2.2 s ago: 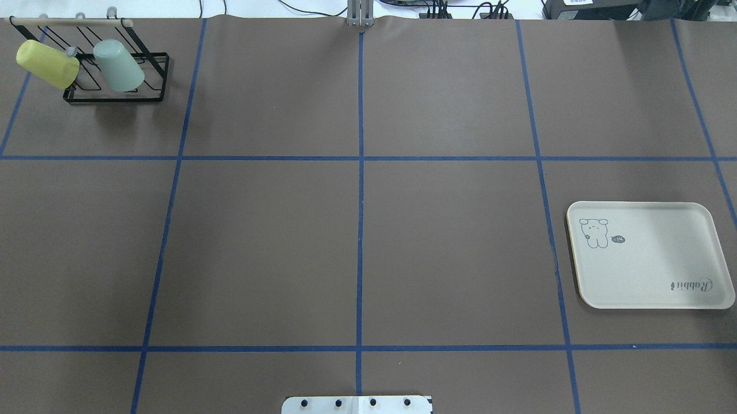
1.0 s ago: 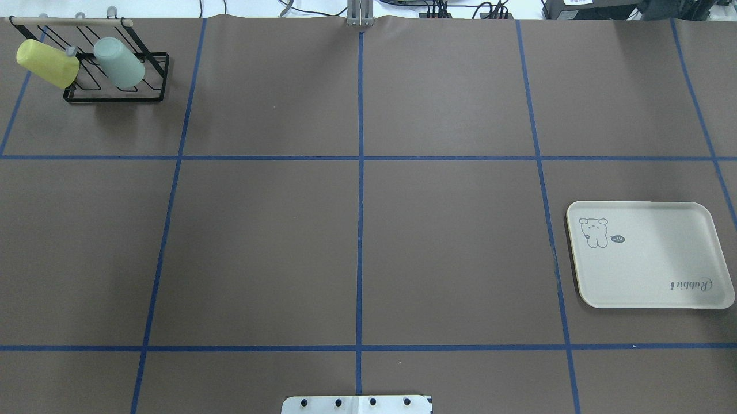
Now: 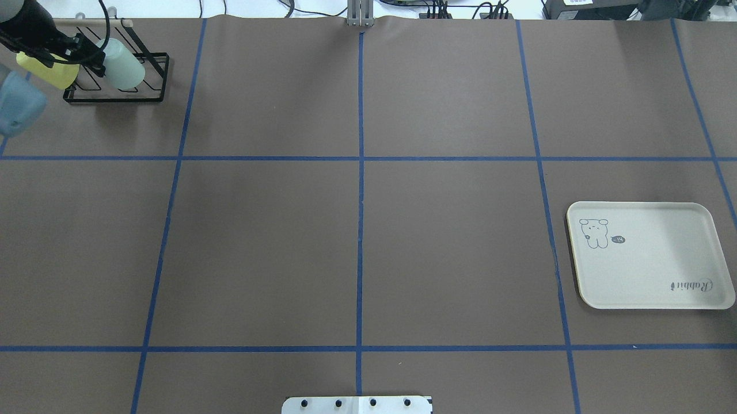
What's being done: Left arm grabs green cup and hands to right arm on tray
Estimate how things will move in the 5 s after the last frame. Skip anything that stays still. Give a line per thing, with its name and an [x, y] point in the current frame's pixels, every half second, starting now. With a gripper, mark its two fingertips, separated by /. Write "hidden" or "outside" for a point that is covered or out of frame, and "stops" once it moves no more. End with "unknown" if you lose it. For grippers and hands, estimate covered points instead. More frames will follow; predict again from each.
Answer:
pale green cup: [119, 64] [119, 64] [119, 64] [119, 64] [111, 53] [93, 33] [138, 51] [251, 107] [336, 148] [367, 150] [377, 133]
robot's left gripper: [56, 64]/[103, 73] [83, 50]/[127, 59] [90, 52]/[133, 60] [96, 58]/[137, 66] [102, 52]/[132, 56] [69, 26]/[102, 30] [100, 36]/[135, 33] [235, 113]/[270, 98] [329, 167]/[361, 138] [360, 157]/[386, 117] [373, 149]/[389, 100]
robot's right gripper: outside outside outside outside outside outside outside [682, 139]/[719, 141] [611, 144]/[633, 162] [521, 118]/[541, 155] [463, 109]/[479, 161]

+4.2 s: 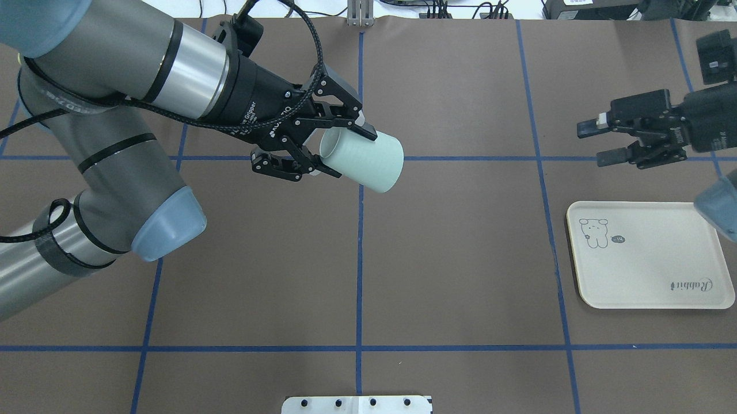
pale green cup: [363, 159] [372, 142] [381, 125] [380, 115] [388, 120] [400, 128] [411, 131] [419, 132] [425, 131] [431, 134] [437, 138]
robot's left gripper: [344, 169]/[375, 135] [370, 150]/[389, 105] [374, 144]/[388, 91] [368, 141]/[377, 83] [377, 150]/[384, 89] [391, 160]/[398, 98] [401, 165]/[408, 104] [409, 162]/[416, 99] [414, 164]/[421, 101] [420, 166]/[427, 104] [423, 170]/[430, 107]
robot's right gripper: [571, 131]/[590, 159] [487, 112]/[509, 156] [448, 114]/[457, 171] [434, 119]/[436, 179] [430, 119]/[431, 179] [431, 118]/[430, 178] [433, 120]/[431, 181] [437, 129]/[433, 184] [441, 137]/[435, 186] [435, 151]/[431, 180] [432, 163]/[432, 168]

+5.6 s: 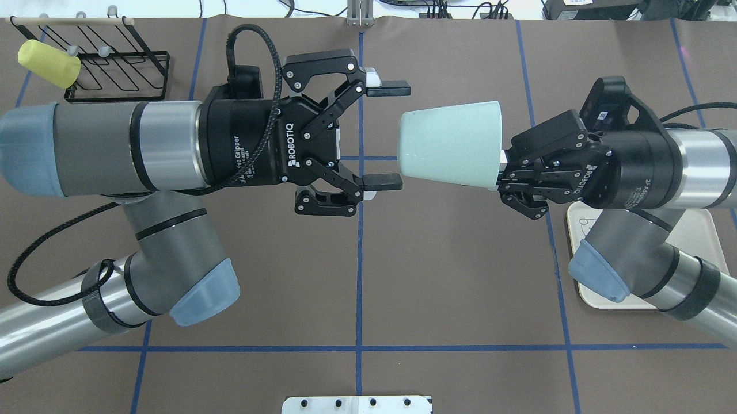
pale green cup: [451, 144] [525, 165] [594, 171] [644, 165] [673, 169] [685, 188] [681, 227] [679, 246] [679, 255] [679, 262] [679, 262]
robot's left gripper: [398, 177]/[404, 93] [314, 144]/[313, 68] [219, 95]/[236, 31] [170, 73]/[197, 21] [127, 73]/[156, 32] [109, 76]/[141, 42] [91, 78]/[126, 48] [82, 84]/[116, 54] [79, 87]/[114, 58] [81, 86]/[115, 57] [62, 95]/[98, 74]
robot's right gripper: [456, 173]/[455, 176] [521, 187]/[521, 189] [607, 180]/[607, 181] [678, 175]/[678, 176] [695, 158]/[695, 159] [702, 202]/[703, 203] [698, 241]/[699, 241] [692, 255]/[694, 255] [694, 263]/[697, 263] [686, 250]/[720, 248] [712, 223]/outside

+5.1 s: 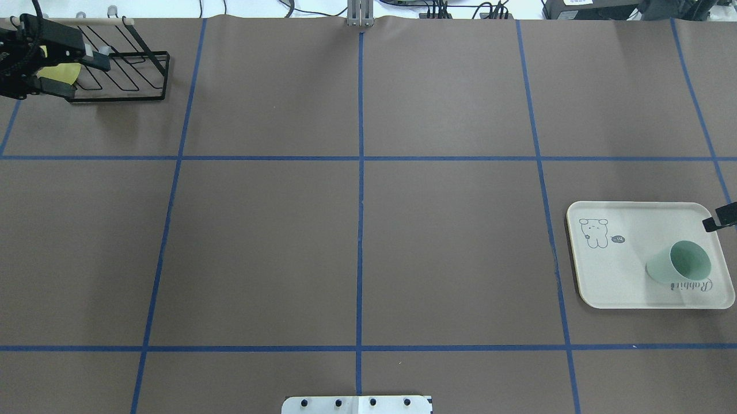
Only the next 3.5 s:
robot's left gripper: [53, 98]/[90, 80] outside outside outside outside outside outside outside
robot's right gripper: [718, 218]/outside outside outside outside outside outside outside outside

